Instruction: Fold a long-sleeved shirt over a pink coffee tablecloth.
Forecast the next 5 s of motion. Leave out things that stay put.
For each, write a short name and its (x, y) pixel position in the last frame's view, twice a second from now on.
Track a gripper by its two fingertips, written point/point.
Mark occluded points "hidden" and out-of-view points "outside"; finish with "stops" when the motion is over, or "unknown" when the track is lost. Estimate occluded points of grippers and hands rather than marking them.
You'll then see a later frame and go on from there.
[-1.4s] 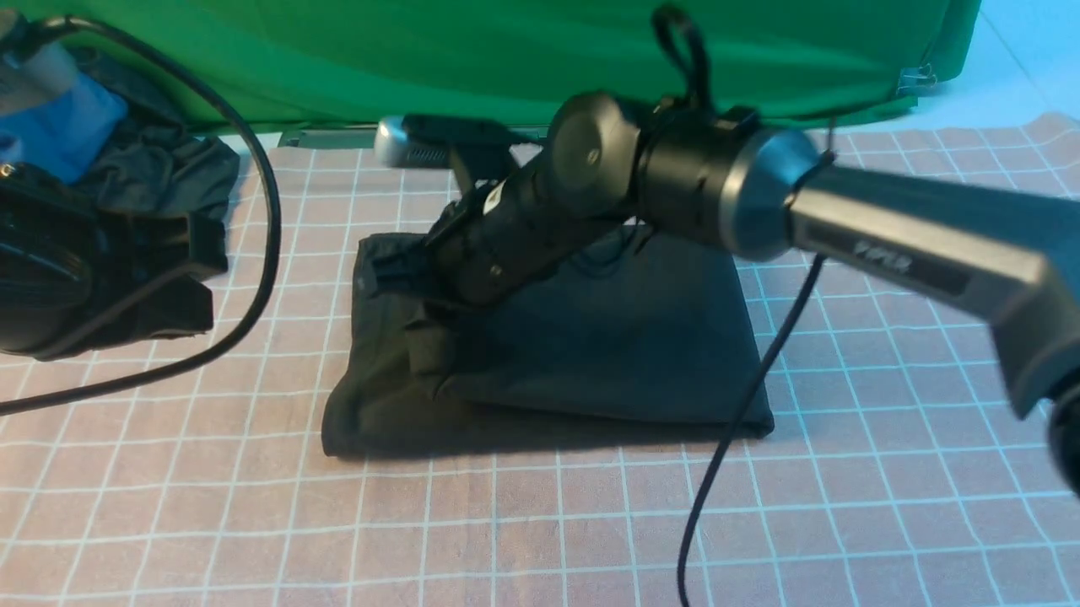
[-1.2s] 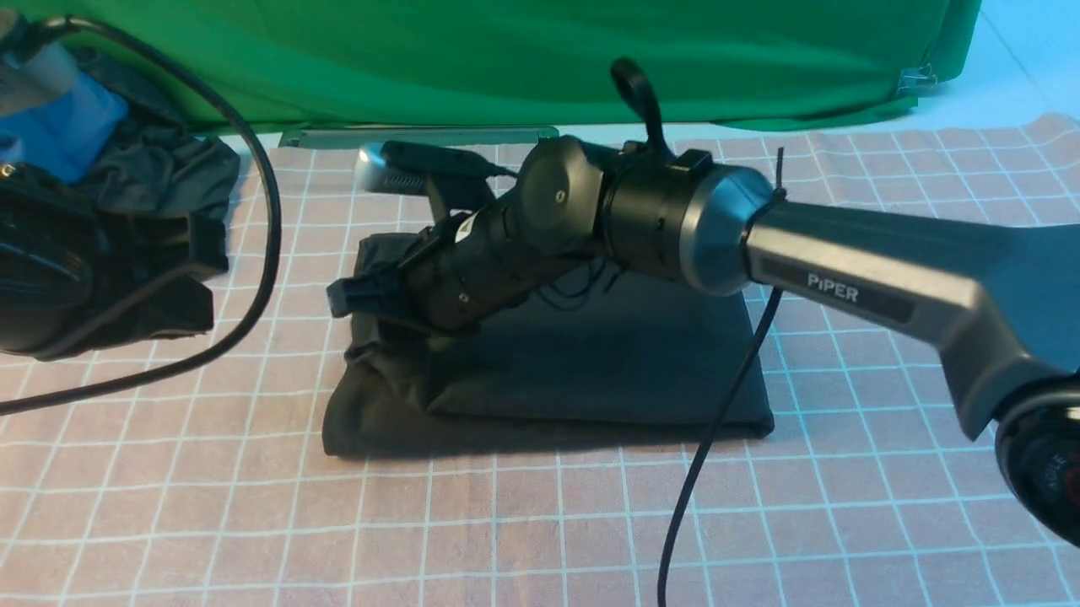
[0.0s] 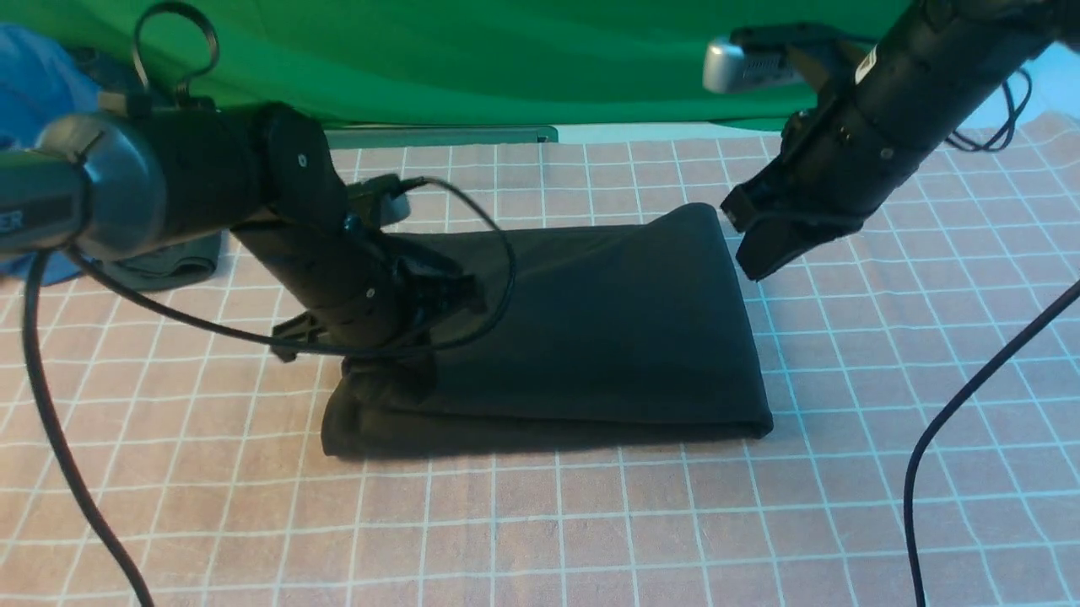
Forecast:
robot's left gripper: (428, 372)/(429, 371) (376, 402)/(378, 402) (378, 375)/(380, 375) (344, 378)/(346, 377) (152, 201)/(154, 201) outside outside outside outside (30, 501)/(32, 500) (36, 520)/(39, 519)
robot's right gripper: (746, 262)/(751, 261) (708, 327)/(712, 325) (733, 391)/(737, 389) (753, 405)/(757, 404) (890, 113)/(896, 111) outside outside outside outside outside outside

